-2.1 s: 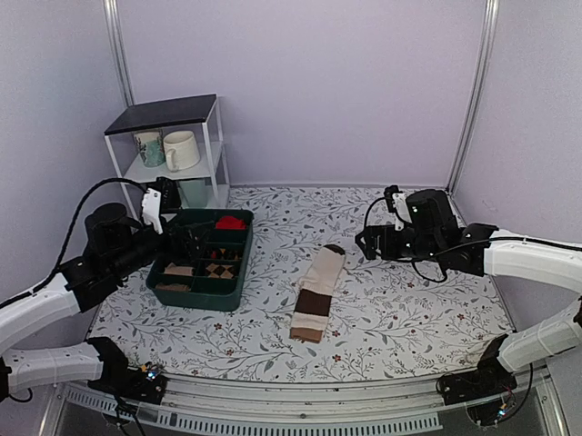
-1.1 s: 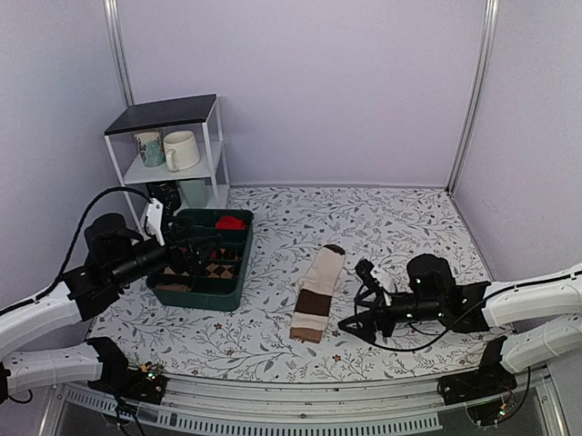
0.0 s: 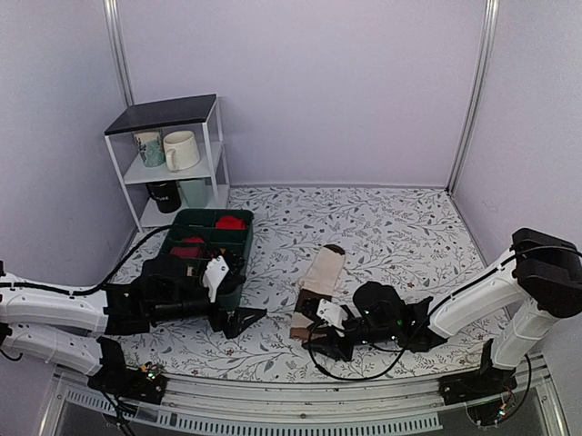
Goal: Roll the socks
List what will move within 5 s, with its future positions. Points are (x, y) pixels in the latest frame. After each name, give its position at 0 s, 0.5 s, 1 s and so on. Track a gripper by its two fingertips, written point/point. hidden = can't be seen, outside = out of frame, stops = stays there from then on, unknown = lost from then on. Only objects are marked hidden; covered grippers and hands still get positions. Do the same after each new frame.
robot's left gripper: (245, 280)/(265, 312) (248, 286)/(267, 318) (254, 286)/(273, 318) (257, 289)/(275, 322) (258, 290)/(276, 323) (260, 297)/(273, 335) (281, 319)/(281, 356) (300, 329)/(298, 361) (298, 331)/(297, 356) (301, 341)/(300, 359) (305, 347)/(305, 347)
robot's right gripper: (303, 345)/(307, 330) (307, 349)/(311, 335) (313, 347)/(319, 331) (310, 347)/(316, 332) (313, 344)/(315, 340) (314, 345)/(314, 345) (319, 344)/(319, 344) stops

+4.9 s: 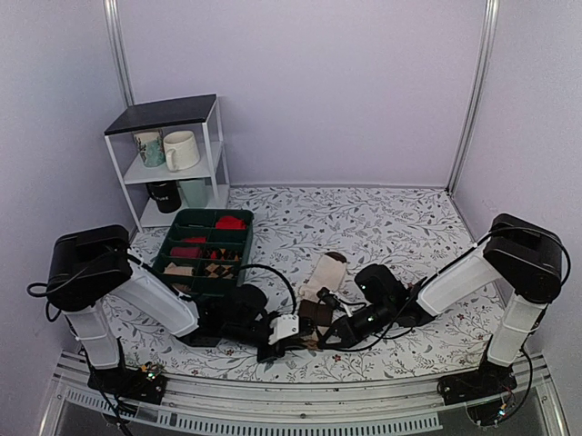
cream and brown striped socks: (317, 299) (319, 302) (320, 306) (321, 308) (322, 309) (323, 307) (323, 307) (323, 307) (324, 308) stops
robot's left gripper: (305, 346)/(305, 346) (306, 353)/(306, 353) (308, 358)/(308, 358) (309, 359)/(309, 359) (295, 335)/(297, 347) (304, 351)/(303, 368) (315, 344)/(314, 361) (313, 342)/(312, 355) (314, 349)/(314, 350) (316, 358)/(316, 358) (315, 359)/(315, 359)
robot's right gripper: (321, 347)/(322, 346) (334, 345)/(342, 335) (318, 361)/(323, 343) (321, 358)/(322, 354) (325, 353)/(325, 352) (326, 349)/(326, 349) (325, 350)/(326, 350) (325, 350)/(326, 350) (325, 351)/(327, 350) (335, 346)/(339, 335) (328, 368)/(331, 352)

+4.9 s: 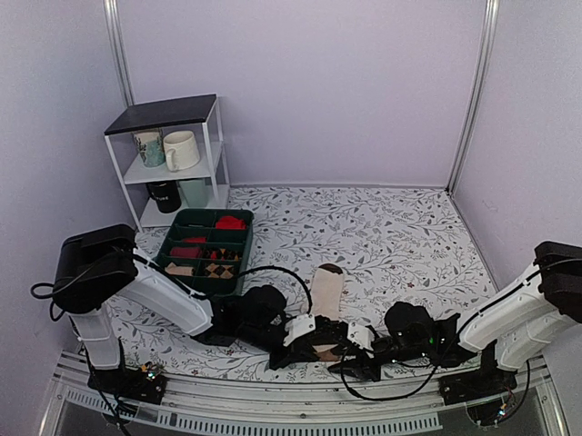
robot's left gripper: (315, 359)/(315, 359) (314, 359)/(314, 359) (311, 358)/(311, 358) (280, 331)/(282, 350) (291, 341)/(290, 361) (308, 344)/(305, 363) (308, 345)/(305, 361) (310, 337)/(307, 356) (307, 350)/(304, 366) (306, 345)/(304, 360) (304, 343)/(302, 360)
robot's right gripper: (329, 368)/(331, 352) (327, 364)/(330, 353) (322, 359)/(323, 356) (321, 357)/(321, 357) (319, 354)/(319, 353) (321, 356)/(321, 356) stops

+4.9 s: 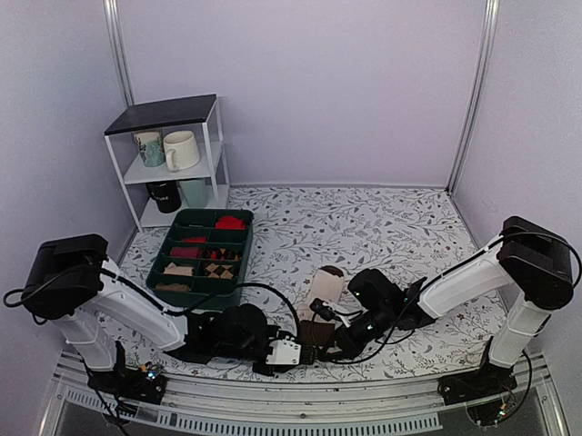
robot's left gripper: (304, 345)/(302, 362) (309, 350)/(307, 365) (308, 355)/(308, 358) (309, 361)/(309, 361) (310, 364)/(310, 364) (310, 364)/(310, 365) (308, 364)/(308, 365) (285, 345)/(286, 355) (291, 348)/(291, 362) (304, 346)/(303, 361) (304, 360)/(304, 361)
robot's right gripper: (322, 358)/(322, 358) (322, 358)/(322, 358) (322, 358)/(322, 358) (329, 351)/(335, 344) (330, 361)/(332, 345) (326, 370)/(329, 354) (323, 362)/(323, 361) (317, 362)/(317, 361) stops

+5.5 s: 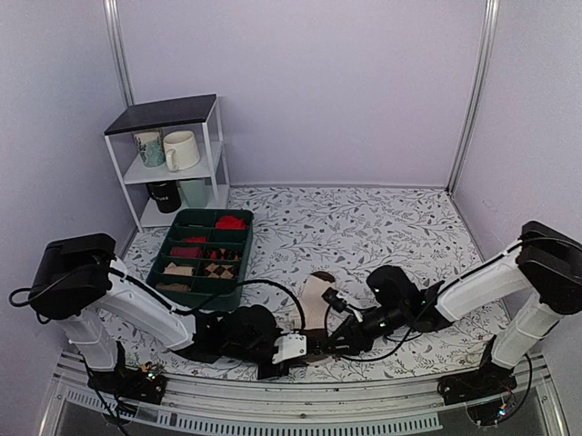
robot's left gripper: (305, 363)/(305, 363) (304, 363)/(304, 364) (305, 364)/(305, 364) (304, 361)/(304, 363) (278, 333)/(280, 345) (294, 347)/(293, 361) (300, 357)/(299, 367) (296, 345)/(295, 363) (300, 349)/(299, 366) (304, 358)/(304, 359) (304, 360)/(304, 361)
robot's right gripper: (324, 350)/(328, 342) (318, 371)/(319, 352) (319, 370)/(321, 357) (317, 365)/(318, 362) (315, 363)/(316, 361) (315, 360)/(316, 359) (315, 360)/(316, 359) (316, 360)/(316, 359) (316, 360)/(316, 359) (316, 360)/(316, 360) (328, 354)/(333, 344)

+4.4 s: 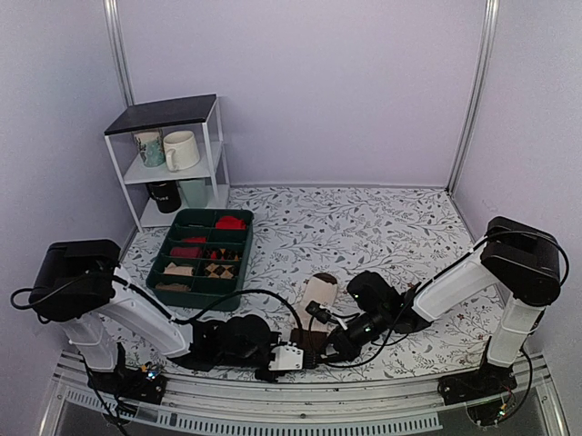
robot's left gripper: (304, 355)/(303, 362) (304, 359)/(304, 360) (305, 361)/(305, 362) (305, 361)/(305, 362) (304, 361)/(304, 363) (304, 359)/(305, 362) (288, 314)/(292, 360) (271, 296)/(284, 343) (291, 319)/(293, 356) (298, 349)/(294, 370) (290, 340)/(288, 363)
robot's right gripper: (316, 360)/(316, 359) (320, 358)/(324, 350) (331, 362)/(335, 343) (320, 367)/(322, 348) (319, 370)/(321, 353) (319, 363)/(320, 361) (322, 358)/(322, 356) stops

